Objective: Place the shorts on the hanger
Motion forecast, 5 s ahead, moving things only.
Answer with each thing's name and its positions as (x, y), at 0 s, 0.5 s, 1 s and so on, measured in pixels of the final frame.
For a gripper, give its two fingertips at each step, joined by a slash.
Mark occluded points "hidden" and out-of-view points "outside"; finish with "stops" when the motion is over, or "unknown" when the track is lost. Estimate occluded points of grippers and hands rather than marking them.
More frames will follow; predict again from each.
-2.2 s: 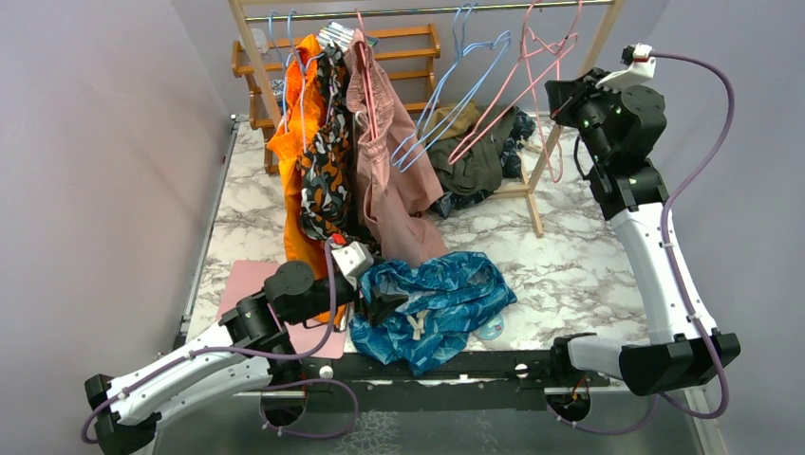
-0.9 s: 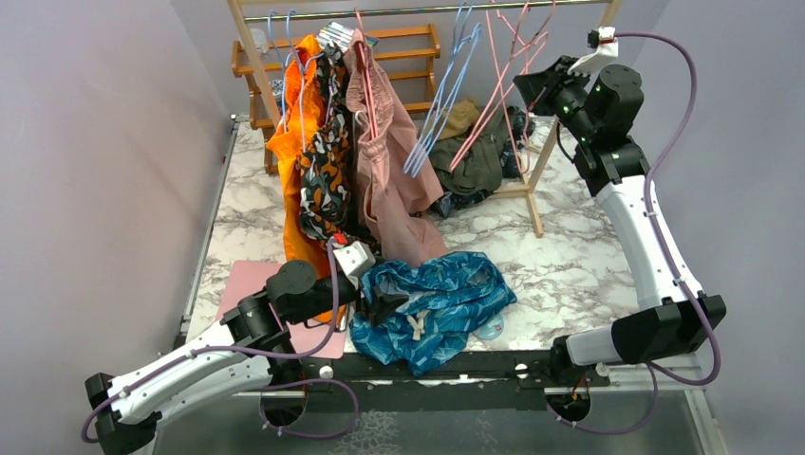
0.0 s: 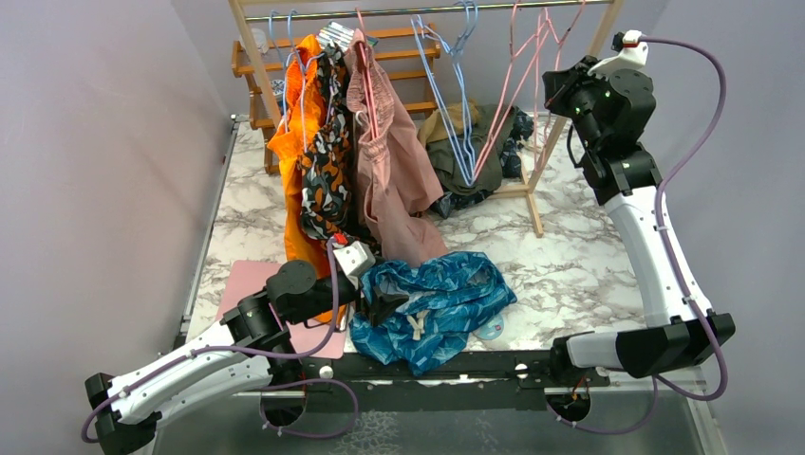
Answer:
pink wire hanger: (547, 83) (550, 85) (556, 93) (562, 106) (553, 111) (543, 110) (540, 107) (544, 104) (560, 116) (569, 168) (559, 218)
robot's left gripper: (387, 261)/(408, 296) (387, 261)/(408, 296) (382, 258)/(405, 293) (367, 247)/(394, 279) (365, 245)/(393, 277) (365, 245)/(393, 276) (363, 244)/(392, 275) (364, 244)/(393, 274) (363, 243)/(393, 273) (355, 241)/(386, 270) (339, 240)/(371, 266)
robot's right gripper: (549, 74)/(549, 74) (550, 74)/(550, 74) (557, 88)/(557, 88) (565, 105)/(565, 105) (556, 110)/(557, 110) (551, 108)/(551, 108) (547, 108)/(547, 108) (553, 102)/(554, 102) (562, 117)/(562, 117) (585, 164)/(585, 164) (578, 212)/(579, 212)

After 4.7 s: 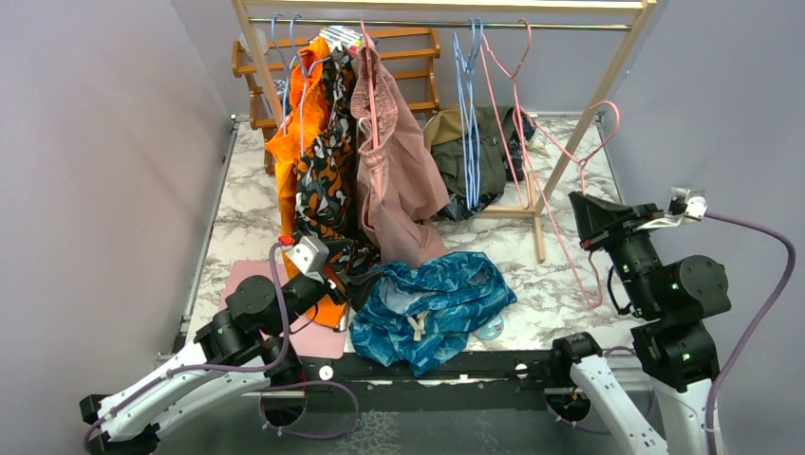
pink wire hanger: (570, 199) (552, 231) (533, 263) (520, 254) (509, 242) (499, 236) (491, 235) (513, 223) (543, 225) (540, 246) (522, 260)
robot's left gripper: (351, 240)/(382, 268) (320, 228)/(356, 251) (325, 230)/(362, 252) (330, 235)/(366, 256) (332, 236)/(368, 257) (335, 236)/(371, 257) (335, 236)/(372, 257) (333, 235)/(369, 256) (320, 213)/(358, 238) (333, 189)/(371, 221) (357, 180)/(390, 225)
robot's right gripper: (575, 190)/(575, 190) (563, 229)/(563, 229) (536, 246)/(537, 246) (524, 238)/(524, 239) (516, 230)/(516, 230) (509, 224)/(509, 225) (497, 225)/(498, 225) (517, 211)/(517, 211) (547, 205)/(547, 205) (564, 213)/(565, 213) (525, 261)/(525, 261)

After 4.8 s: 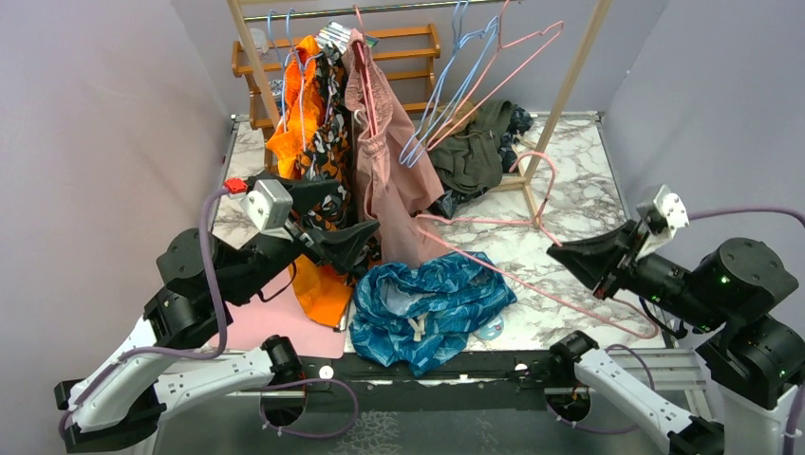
pink wire hanger: (538, 259) (496, 263) (454, 266) (425, 269) (425, 270) (423, 270) (416, 273) (406, 277) (418, 284) (430, 291) (438, 296)
robot's left gripper: (343, 182)/(379, 219) (404, 202)/(421, 258) (415, 220)/(426, 272) (435, 239)/(439, 277) (437, 254)/(437, 262) (435, 258)/(435, 259) (421, 263)/(421, 264) (418, 264)/(418, 265) (423, 272)/(423, 272) (429, 286)/(429, 286) (430, 286)/(430, 287)
robot's right gripper: (549, 245)/(549, 245) (485, 254)/(485, 253) (475, 258)/(474, 257) (471, 258)/(471, 258) (469, 259)/(469, 259) (470, 276)/(470, 258) (472, 282)/(471, 260) (438, 272)/(441, 243) (431, 280)/(431, 259) (438, 290)/(436, 274) (433, 288)/(432, 283)

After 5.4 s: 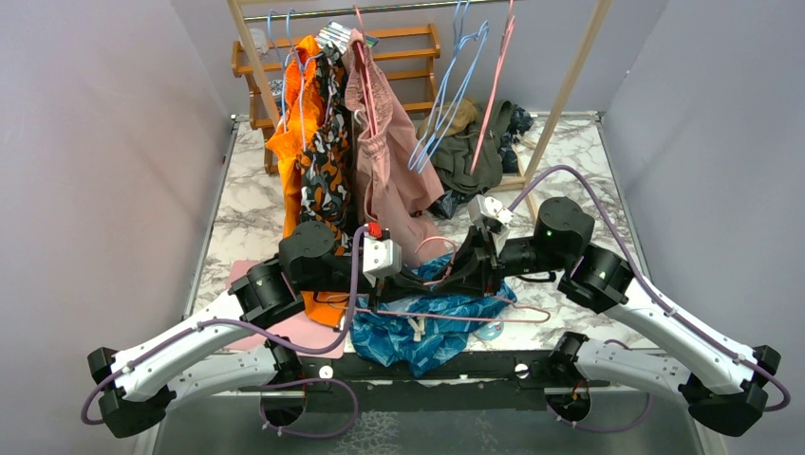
pink wire hanger: (438, 297) (437, 296) (437, 296) (438, 295) (439, 295) (461, 293) (498, 290) (506, 291) (501, 295) (492, 295) (478, 290)
robot's left gripper: (430, 287)/(430, 287) (429, 286)/(429, 286) (428, 286)/(428, 286) (428, 286)/(428, 286) (428, 284)/(428, 284) (398, 243)/(415, 288) (364, 246)/(394, 271) (371, 273)/(396, 283) (380, 283)/(388, 286) (380, 281)/(380, 281) (384, 275)/(384, 275)
robot's right gripper: (433, 290)/(432, 281) (432, 286)/(431, 281) (430, 288)/(429, 281) (428, 286)/(427, 276) (428, 279)/(428, 278) (451, 271)/(451, 271) (495, 269)/(495, 268) (490, 271)/(490, 271) (488, 273)/(488, 273) (478, 285)/(478, 284) (459, 279)/(459, 279)

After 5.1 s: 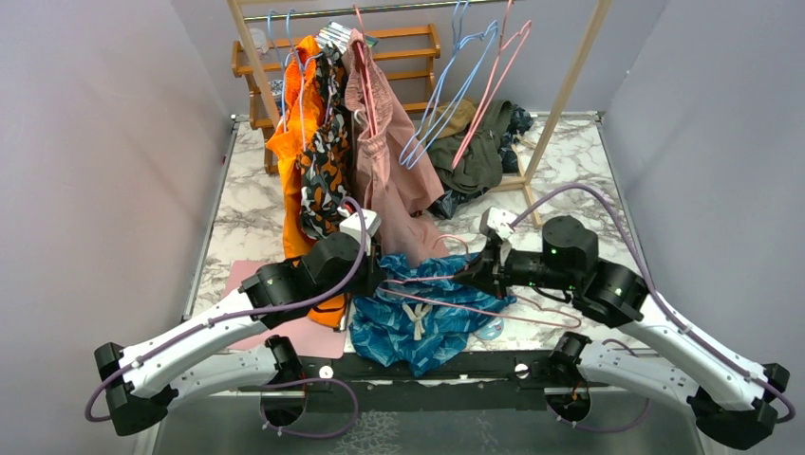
pink wire hanger: (475, 289) (468, 285) (468, 282) (450, 280) (436, 280) (425, 281) (423, 282) (421, 283) (438, 268) (468, 241) (465, 240)
blue patterned shorts: (426, 310) (425, 310) (425, 309) (424, 308) (421, 307) (418, 306) (411, 303) (405, 300) (404, 284) (407, 258) (401, 262)
robot's left gripper: (385, 275)/(385, 275) (382, 273)/(382, 273) (383, 265)/(383, 265) (398, 268)/(398, 268) (409, 268)/(409, 268) (418, 269)/(418, 269) (417, 270)/(427, 279) (406, 266)/(423, 289) (395, 260)/(400, 298) (275, 222)/(264, 312) (292, 214)/(293, 297)
robot's right gripper: (452, 277)/(452, 276) (445, 269)/(446, 269) (451, 265)/(451, 265) (429, 263)/(429, 262) (411, 260)/(412, 259) (408, 260)/(408, 260) (411, 259)/(411, 259) (416, 257)/(416, 256) (432, 255)/(432, 254) (512, 232)/(512, 231) (485, 224)/(485, 223)

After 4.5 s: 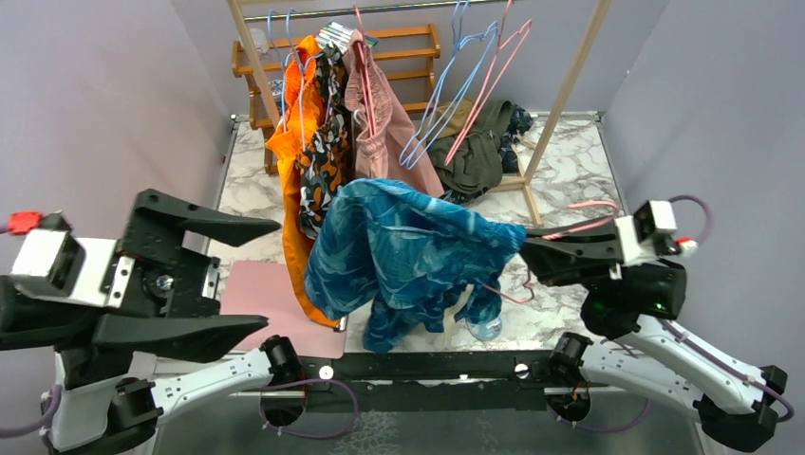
pink wire hanger: (468, 241) (464, 240) (479, 243) (492, 250) (487, 264) (480, 276) (471, 282) (463, 284) (458, 284) stops
blue patterned shorts: (407, 258) (401, 262) (418, 267) (434, 272) (432, 283) (431, 298) (431, 307) (429, 311) stops
robot's left gripper: (276, 222)/(266, 311) (291, 214)/(292, 298) (260, 200)/(278, 275) (320, 178)/(346, 243) (329, 140)/(358, 218) (458, 200)/(458, 258) (467, 230)/(463, 278) (464, 249)/(460, 294) (461, 257)/(458, 286) (456, 279)/(456, 281) (456, 284)/(455, 285)
robot's right gripper: (510, 232)/(510, 231) (484, 224)/(484, 223) (525, 234)/(525, 233) (528, 237)/(529, 236) (513, 251)/(514, 250) (504, 260)/(504, 259) (488, 266)/(488, 265) (480, 270)/(480, 269) (475, 274)/(475, 274) (470, 276)/(470, 275) (465, 277)/(465, 277)

